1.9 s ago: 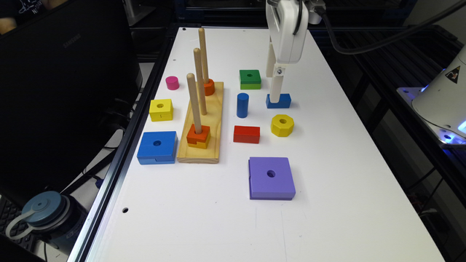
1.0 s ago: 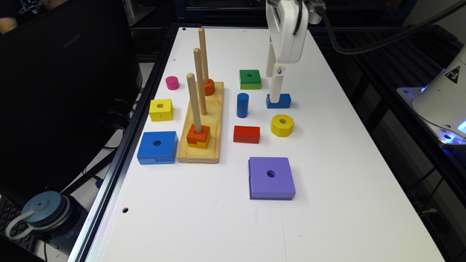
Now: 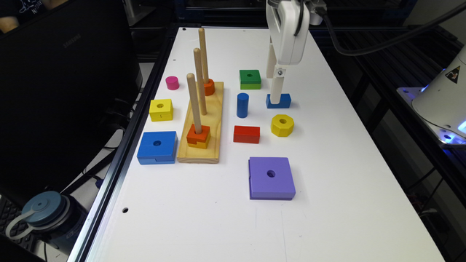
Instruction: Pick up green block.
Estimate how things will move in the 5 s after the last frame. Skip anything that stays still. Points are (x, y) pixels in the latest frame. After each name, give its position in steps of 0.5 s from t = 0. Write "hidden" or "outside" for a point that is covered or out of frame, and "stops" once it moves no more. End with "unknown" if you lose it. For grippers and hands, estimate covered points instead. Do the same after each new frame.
gripper: (274, 86) (272, 79) (271, 75) (267, 69) (258, 64) (254, 59) (254, 52) (253, 53) (253, 59) stops

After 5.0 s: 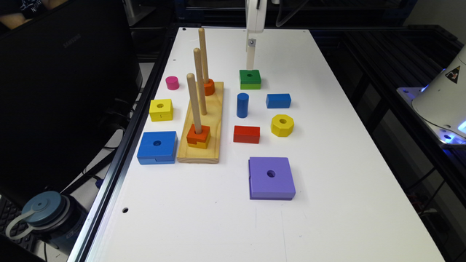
gripper: (253, 57) (253, 64) (253, 66) (253, 67) (253, 66) (253, 65) (250, 74) (250, 74) (251, 80) stops

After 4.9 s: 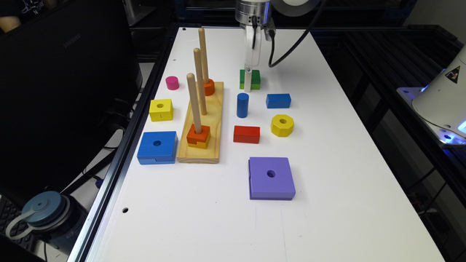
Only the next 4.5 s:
green square block: (250, 79) (250, 79) (249, 78) (249, 77) (250, 69) (252, 55) (254, 41) (256, 25) (257, 8) (258, 1)
gripper: (251, 80) (251, 80) (251, 80) (251, 80) (250, 72) (252, 60) (254, 47) (255, 32) (257, 11) (258, 7)

